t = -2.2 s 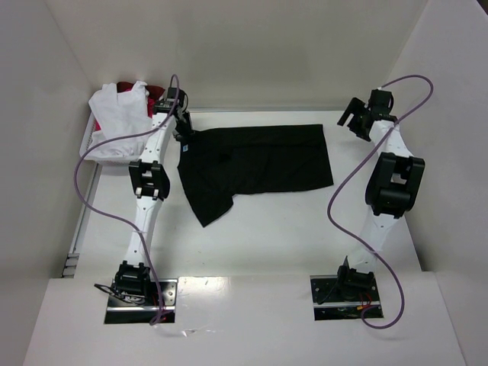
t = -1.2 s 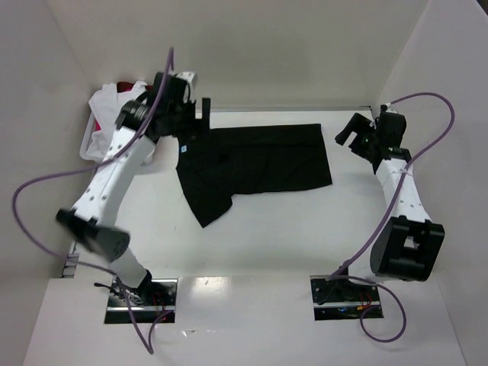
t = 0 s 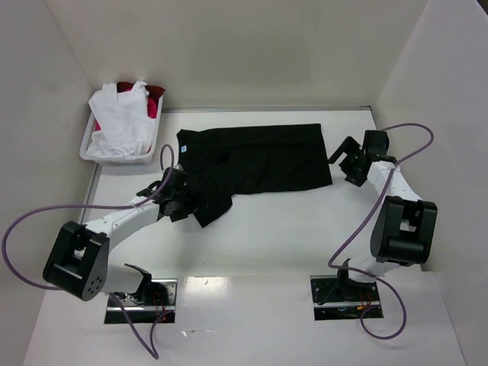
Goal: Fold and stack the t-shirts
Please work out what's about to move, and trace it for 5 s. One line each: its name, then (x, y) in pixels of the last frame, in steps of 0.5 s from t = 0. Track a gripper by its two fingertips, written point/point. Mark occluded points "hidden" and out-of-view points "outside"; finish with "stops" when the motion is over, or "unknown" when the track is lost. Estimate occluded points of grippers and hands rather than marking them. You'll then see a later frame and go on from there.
robot's left gripper: (187, 215)/(208, 205) (191, 215)/(210, 207) (194, 214)/(211, 206) (194, 214)/(212, 206) (195, 214)/(212, 206) (196, 215)/(213, 208) (193, 219)/(208, 213) (192, 217)/(201, 212) (194, 217)/(194, 217) (185, 214)/(185, 214) (177, 194)/(177, 194)
robot's right gripper: (328, 162)/(345, 178) (321, 172)/(335, 185) (325, 179)/(333, 186) (327, 180)/(333, 186) (329, 181)/(331, 182) (330, 186)/(330, 186) (331, 189)/(331, 189) (331, 189)/(331, 189) (332, 189)/(332, 189) (336, 188)/(336, 188) (335, 182)/(335, 182)

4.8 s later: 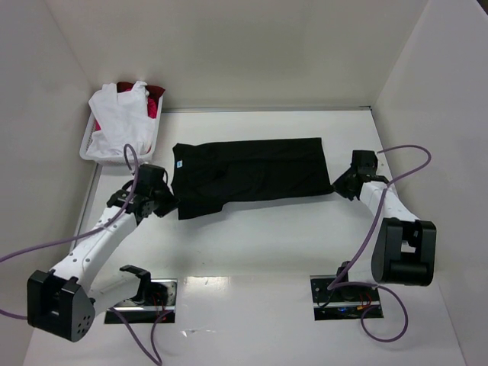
black t-shirt: (247, 173) (248, 169) (250, 165) stops
robot's left gripper: (178, 204)/(178, 204) (177, 181)/(177, 181) (181, 167)/(181, 167) (180, 162)/(180, 162) (182, 161)/(182, 161) (182, 158)/(184, 156) (172, 149)/(190, 141) (196, 166)/(201, 164) (201, 173)/(201, 173) (199, 164)/(200, 163) (191, 158)/(196, 155)
robot's right gripper: (336, 189)/(336, 189) (333, 171)/(333, 171) (329, 159)/(329, 159) (327, 152)/(327, 152) (326, 151)/(326, 151) (323, 147)/(325, 149) (318, 130)/(332, 143) (273, 125)/(280, 130) (228, 151)/(231, 152) (218, 153)/(222, 154) (214, 151)/(219, 153)

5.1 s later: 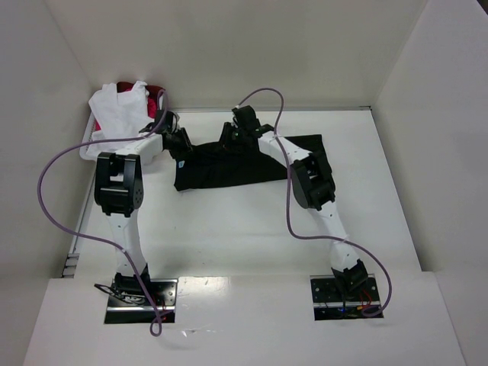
black t-shirt: (251, 162) (251, 162) (251, 162) (251, 162) (251, 162) (251, 162) (251, 162) (251, 162) (251, 162) (242, 167) (230, 174)
robot's left gripper: (191, 158)/(197, 155) (190, 161)/(200, 155) (188, 159)/(205, 150) (193, 153)/(208, 145) (199, 146)/(213, 136) (199, 148)/(214, 139) (193, 134)/(211, 125) (182, 130)/(201, 122) (183, 145)/(202, 136) (183, 149)/(202, 141) (181, 152)/(201, 143)
robot's right gripper: (214, 151)/(219, 153) (215, 147)/(216, 147) (219, 150)/(224, 151) (223, 151)/(228, 152) (226, 154)/(231, 155) (231, 145)/(238, 146) (230, 140)/(250, 144) (274, 130)/(296, 120) (284, 158)/(299, 142) (286, 164)/(299, 147) (267, 176)/(277, 157)

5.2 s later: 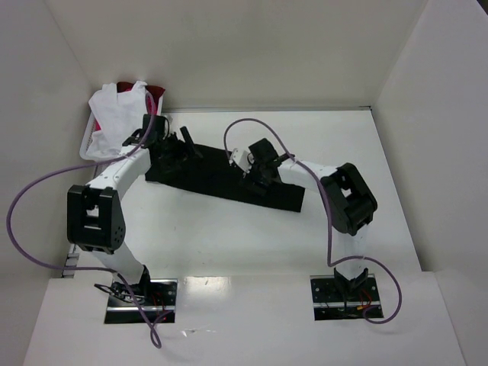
black t-shirt: (226, 176) (226, 185) (228, 185) (234, 183) (244, 182) (249, 184) (250, 182) (251, 181) (251, 184) (250, 183) (245, 183)
robot's left gripper: (181, 166)/(201, 156) (176, 181)/(195, 168) (179, 176)/(198, 164) (188, 165)/(207, 155) (197, 158)/(218, 151) (211, 153)/(232, 149) (210, 156)/(231, 152) (208, 157)/(230, 153) (208, 156)/(229, 152) (204, 156)/(225, 151) (202, 152)/(223, 146)
robot's right gripper: (258, 188)/(267, 168) (250, 213)/(260, 192) (253, 216)/(263, 194) (257, 203)/(268, 183) (248, 215)/(257, 194) (240, 224)/(251, 205) (260, 198)/(276, 181) (262, 186)/(279, 171) (262, 186)/(279, 171) (255, 203)/(270, 187) (250, 201)/(264, 185)

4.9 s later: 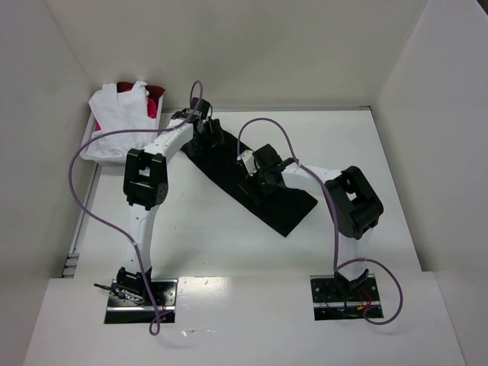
black t-shirt: (248, 181) (236, 189) (233, 194) stops
robot's left gripper: (202, 155)/(222, 149) (204, 153)/(224, 148) (217, 146)/(237, 142) (216, 148)/(237, 145) (195, 103)/(222, 100) (179, 143)/(209, 142) (167, 174)/(195, 169) (160, 172)/(187, 165) (159, 171)/(185, 164) (164, 176)/(190, 170) (171, 181)/(196, 176)
robot's right gripper: (253, 201)/(268, 185) (231, 215)/(244, 197) (221, 221)/(236, 207) (220, 221)/(239, 207) (214, 191)/(235, 182) (222, 221)/(242, 214) (212, 235)/(231, 228) (217, 235)/(228, 232) (224, 234)/(236, 231) (234, 237)/(247, 233) (248, 231)/(261, 229)

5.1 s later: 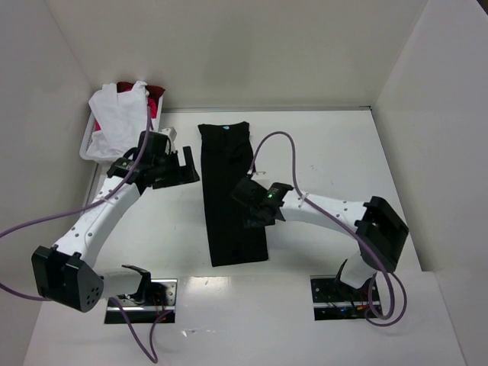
robot's left gripper: (174, 182)/(199, 178) (186, 194)/(209, 191) (189, 198)/(212, 195) (189, 198)/(212, 195) (189, 199)/(212, 195) (192, 202)/(215, 199) (205, 234)/(227, 230) (202, 255)/(223, 247) (204, 260)/(222, 253) (218, 266)/(234, 260) (207, 265)/(221, 260)
robot's right gripper: (249, 224)/(262, 222) (237, 231)/(243, 230) (228, 241)/(240, 238) (237, 246)/(238, 246) (245, 251)/(253, 249) (248, 240)/(262, 238) (261, 236)/(280, 238) (258, 244)/(273, 245) (254, 246)/(267, 247) (260, 251)/(272, 253) (262, 253)/(272, 254)

